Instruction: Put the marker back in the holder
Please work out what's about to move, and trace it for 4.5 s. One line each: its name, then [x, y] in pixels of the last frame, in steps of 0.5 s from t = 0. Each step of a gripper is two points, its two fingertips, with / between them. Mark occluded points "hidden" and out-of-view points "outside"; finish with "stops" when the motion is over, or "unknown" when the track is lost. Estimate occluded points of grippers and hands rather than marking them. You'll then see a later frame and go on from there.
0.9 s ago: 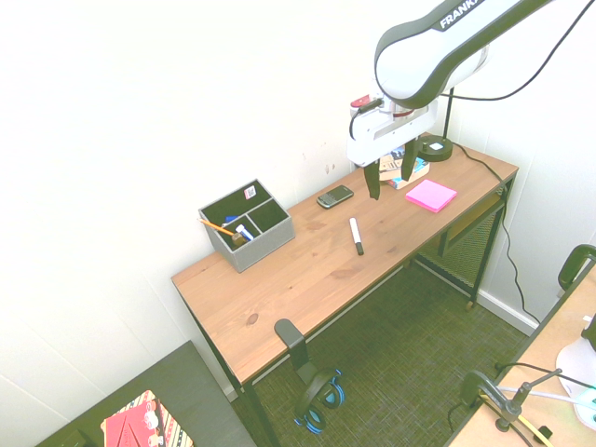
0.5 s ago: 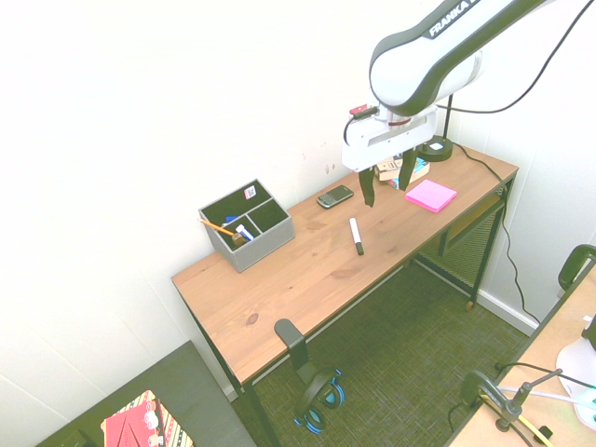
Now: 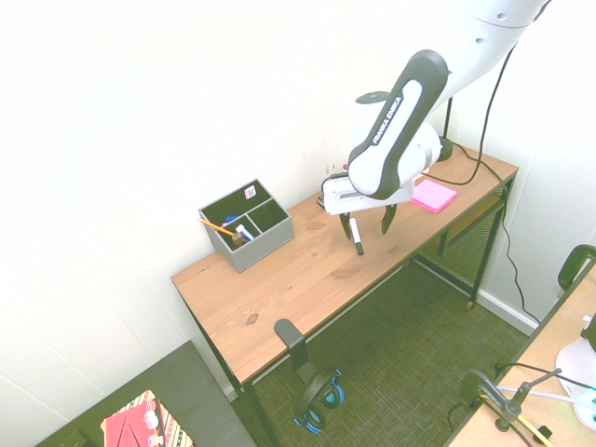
white marker with black cap: [356, 237] [356, 237] [356, 237] [352, 236] [349, 236] [305, 221] [262, 206] [265, 213] [267, 220] [270, 227]
robot gripper: [349, 239]/[384, 234] [343, 242]/[375, 239] [346, 245]/[363, 242] [346, 243]/[359, 241] [346, 241]/[354, 240] [302, 223]/[308, 225] [258, 205]/[263, 210] [257, 203]/[268, 209] [257, 200]/[274, 208] [256, 198]/[279, 207]

